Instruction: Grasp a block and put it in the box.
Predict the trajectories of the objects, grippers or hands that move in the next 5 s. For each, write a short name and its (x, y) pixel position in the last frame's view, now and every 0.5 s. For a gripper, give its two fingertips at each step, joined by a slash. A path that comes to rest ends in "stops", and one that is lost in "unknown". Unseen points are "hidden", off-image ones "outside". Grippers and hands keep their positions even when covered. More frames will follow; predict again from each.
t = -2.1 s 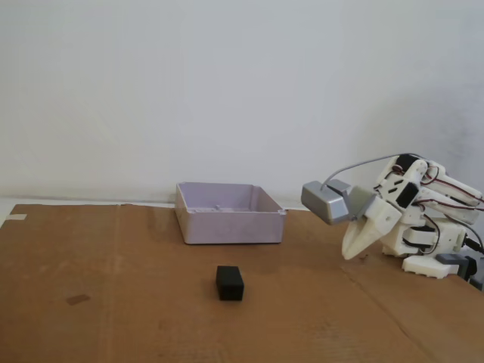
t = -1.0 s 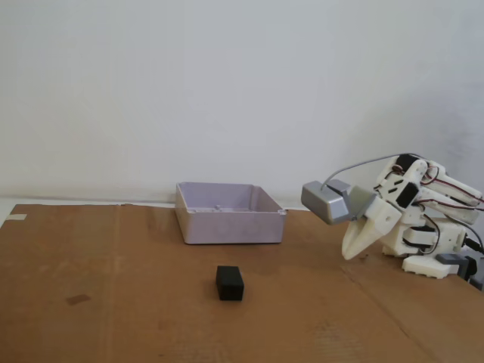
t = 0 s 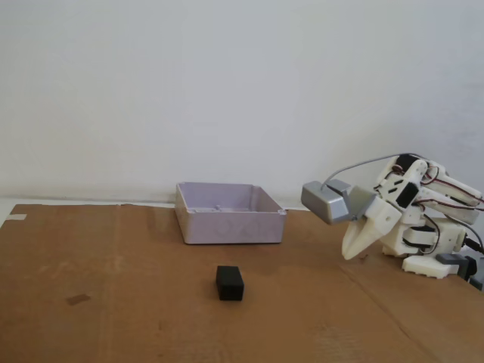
gripper: (342, 257)/(342, 257) (342, 257)/(342, 257) (342, 257)/(342, 257) (336, 255)/(336, 255) (334, 241)/(334, 241) (321, 211)/(321, 211) (306, 201)/(306, 201) (292, 215)/(292, 215) (265, 220)/(265, 220) (254, 231)/(254, 231) (233, 245)/(233, 245)

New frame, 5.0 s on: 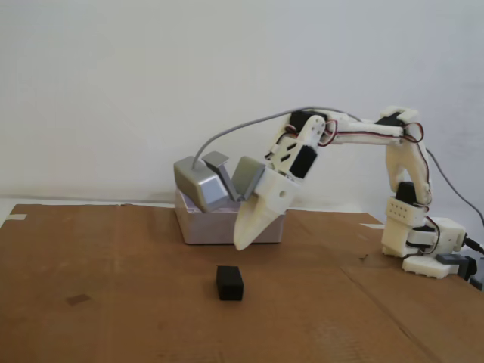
gripper: (233, 245)/(233, 245) (225, 247)/(225, 247) (232, 249)/(232, 249) (231, 251)/(207, 238) (240, 257)/(201, 237) (242, 260)/(201, 238) (243, 265)/(187, 237) (239, 280)/(183, 252) (236, 285)/(180, 257) (237, 297)/(180, 272) (230, 290)/(174, 265)

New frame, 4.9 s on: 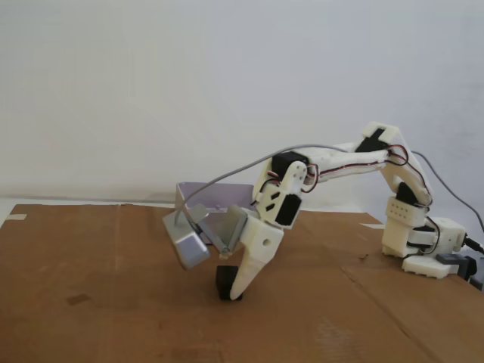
black block: (230, 283) (229, 283) (229, 283) (229, 283) (229, 283) (230, 282) (230, 281) (229, 281) (226, 266) (225, 242) (225, 201)
gripper: (231, 291)/(175, 266) (230, 293)/(175, 268) (230, 295)/(174, 270) (229, 295)/(173, 270) (226, 297)/(190, 282) (229, 298)/(194, 283) (228, 296)/(193, 281) (227, 296)/(192, 280) (225, 292)/(190, 277) (222, 256)/(187, 236) (220, 209)/(189, 186)

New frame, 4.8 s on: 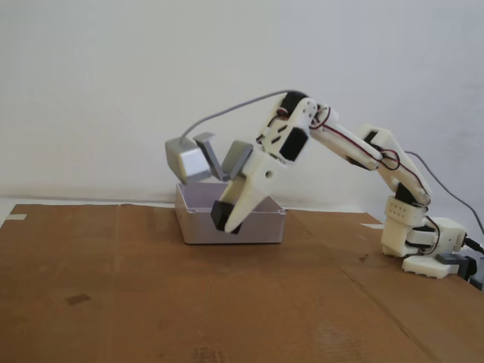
black block: (227, 217) (222, 176) (220, 161) (225, 154) (226, 174) (227, 188) (228, 194) (230, 200) (230, 201) (230, 201) (229, 207)
gripper: (222, 229)/(189, 207) (217, 187)/(188, 163) (213, 169)/(190, 147) (217, 160)/(198, 139) (217, 182)/(198, 164) (220, 196)/(200, 181) (222, 207)/(202, 192) stops

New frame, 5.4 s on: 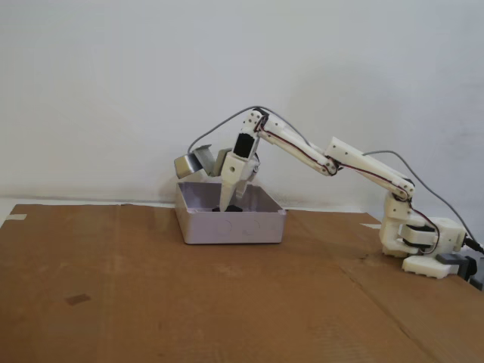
gripper: (223, 209)/(197, 191) (223, 209)/(197, 191) (223, 209)/(197, 190) (219, 196)/(194, 175) (214, 186)/(189, 163) (211, 187)/(199, 176) (211, 180)/(211, 180) (207, 178)/(207, 178) (208, 158)/(208, 158) (213, 128)/(213, 128) (237, 97)/(237, 97)

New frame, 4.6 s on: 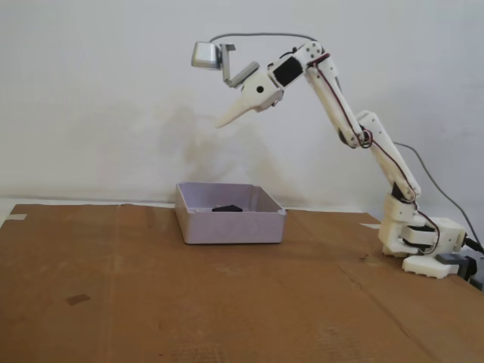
gripper: (215, 126)/(215, 126) (240, 91)/(240, 91) (262, 101)/(262, 101) (288, 112)/(288, 112) (310, 137)/(310, 137) (319, 157)/(319, 157) (327, 172)/(327, 172) (332, 190)/(332, 190) (332, 210)/(332, 210) (332, 224)/(332, 224) (335, 244)/(335, 244)

